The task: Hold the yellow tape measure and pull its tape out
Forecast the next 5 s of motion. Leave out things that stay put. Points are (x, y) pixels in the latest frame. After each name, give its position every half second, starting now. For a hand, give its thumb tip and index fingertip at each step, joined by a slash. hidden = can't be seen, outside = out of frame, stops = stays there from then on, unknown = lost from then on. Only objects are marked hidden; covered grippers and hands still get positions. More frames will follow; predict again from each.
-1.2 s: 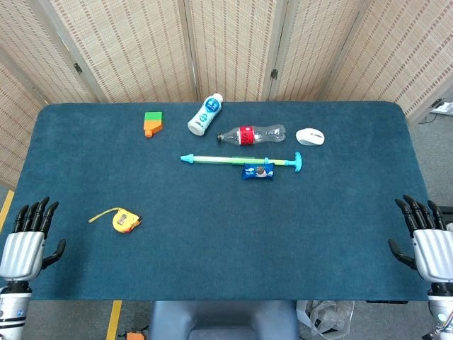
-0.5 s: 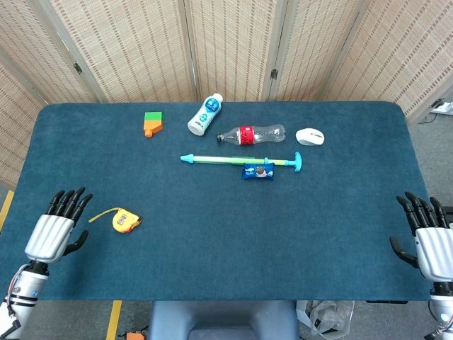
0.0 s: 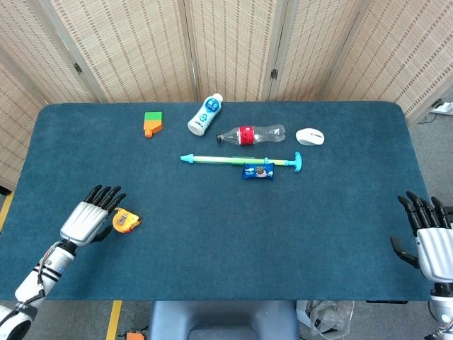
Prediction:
yellow tape measure: (125, 221) (126, 221) (126, 222) (126, 222) (127, 222) (130, 222) (139, 216) (166, 208) (191, 203) (204, 203) (207, 205)
left robot hand: (111, 226)/(125, 194) (115, 227)/(130, 198) (118, 229)/(133, 203) (118, 228)/(131, 205) (119, 228)/(130, 208) (122, 229)/(132, 208) (131, 225)/(141, 202) (157, 218)/(168, 193) (181, 213)/(193, 186) (194, 215)/(204, 186) (197, 217)/(207, 188)
right robot hand: (392, 237)/(399, 197) (393, 238)/(400, 197) (394, 238)/(401, 198) (393, 239)/(400, 198) (392, 239)/(399, 198) (391, 238)/(396, 198) (365, 236)/(364, 196) (309, 226)/(302, 202) (264, 213)/(260, 198) (240, 206)/(238, 193) (222, 203)/(220, 191)

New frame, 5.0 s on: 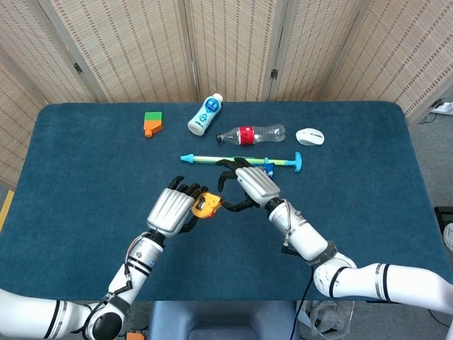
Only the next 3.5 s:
yellow tape measure: (207, 205) (207, 204) (206, 203) (204, 203) (197, 202) (188, 200) (175, 199) (171, 198)
left robot hand: (197, 217)/(207, 188) (197, 216)/(207, 187) (196, 215)/(206, 186) (194, 215)/(204, 186) (188, 213)/(197, 185) (180, 211)/(187, 184) (167, 211)/(174, 185) (163, 210)/(169, 184)
right robot hand: (222, 203)/(220, 191) (222, 203)/(221, 194) (224, 205)/(223, 198) (225, 204)/(226, 201) (232, 203)/(234, 199) (245, 202)/(247, 198) (276, 202)/(279, 198) (303, 202)/(307, 198)

